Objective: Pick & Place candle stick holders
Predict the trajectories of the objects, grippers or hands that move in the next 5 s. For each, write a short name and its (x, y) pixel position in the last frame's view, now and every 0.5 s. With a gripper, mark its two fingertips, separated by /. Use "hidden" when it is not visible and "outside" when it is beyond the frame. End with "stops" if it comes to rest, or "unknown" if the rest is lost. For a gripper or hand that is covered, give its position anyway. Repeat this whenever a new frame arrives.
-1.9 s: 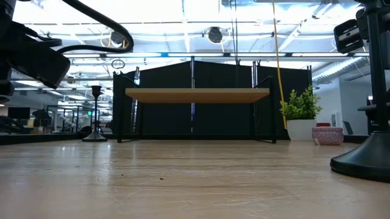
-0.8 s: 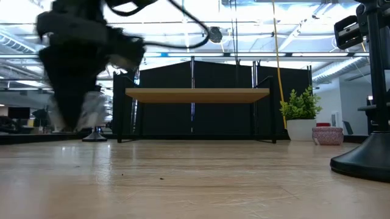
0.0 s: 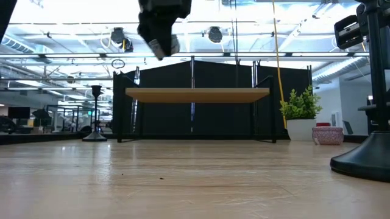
blue and white patterned candle holder: (164, 46) (165, 52) (162, 74) (157, 83) (163, 91) (161, 91) (161, 91) (160, 91) (154, 89) stops
robot's left gripper: (162, 59)/(168, 56) (161, 61)/(171, 61) (155, 82)/(166, 82) (148, 91)/(160, 91) (147, 96)/(156, 96) (140, 70)/(150, 69) (171, 63)/(180, 60) (166, 92)/(176, 91) (160, 95)/(167, 95) (166, 56)/(171, 54) outside

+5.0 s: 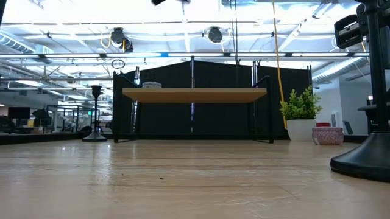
robot's left gripper: outside outside (163, 29)/(165, 18) (117, 23)/(115, 12) (89, 34)/(83, 22) (90, 60)/(85, 50) (89, 62)/(84, 51) stops
robot's right gripper: outside outside outside outside outside outside outside outside (309, 37)/(315, 42) (324, 74)/(332, 76) (322, 102)/(334, 103)

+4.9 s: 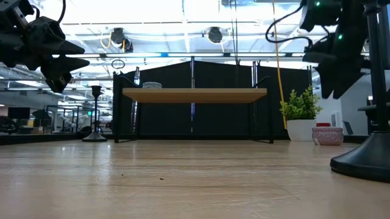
pink patterned candle holder: (328, 136) (328, 136) (328, 136) (328, 136) (328, 136) (330, 136) (333, 135) (336, 132) (337, 136) (349, 137) (352, 137)
robot's right gripper: (323, 99)/(334, 100) (312, 111)/(334, 114) (306, 121)/(330, 124) (309, 135)/(333, 135) (315, 142)/(336, 141) (316, 142)/(337, 142) (319, 141)/(341, 142) (317, 132)/(339, 134) (320, 132)/(340, 134) (335, 146)/(357, 147) (357, 158)/(382, 158)

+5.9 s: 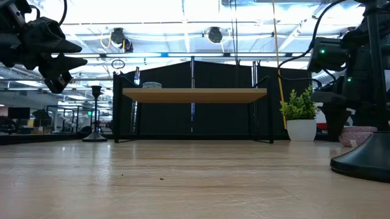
pink patterned candle holder: (358, 137) (358, 137) (358, 137) (358, 137) (358, 137) (358, 137) (358, 137) (338, 120) (302, 79) (244, 30) (216, 34)
robot's right gripper: (337, 140)/(358, 145) (335, 138)/(362, 146) (344, 134)/(375, 145) (340, 133)/(371, 144) (345, 138)/(378, 147) (363, 148)/outside (359, 148)/(388, 152) (320, 121)/(343, 128) (285, 68)/(304, 87) (226, 6)/(236, 35) (189, 4)/(197, 27)

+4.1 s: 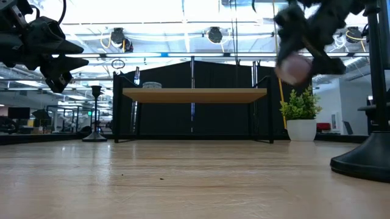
pink patterned candle holder: (294, 69) (232, 20) (212, 38) (191, 55) (185, 72) (185, 78) (184, 80) (184, 81) (183, 85) stops
robot's right gripper: (273, 52)/(290, 74) outside/(225, 29) (184, 11)/(193, 32) (175, 53)/(186, 66) (171, 72)/(182, 82) (173, 78)/(185, 87) (172, 78)/(185, 87) (172, 78)/(185, 87) (172, 78)/(185, 88) (180, 65)/(192, 74) (193, 85)/(197, 87)

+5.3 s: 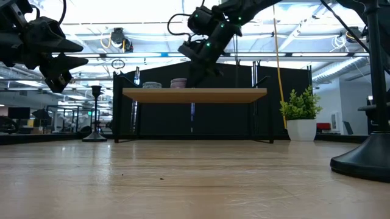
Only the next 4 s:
pink patterned candle holder: (180, 85) (177, 86) (171, 86) stops
robot's right gripper: (184, 88)/(185, 88) (184, 87)/(184, 87) (176, 85)/(176, 85) (184, 79)/(184, 79) (257, 13)/(257, 13) outside outside outside outside

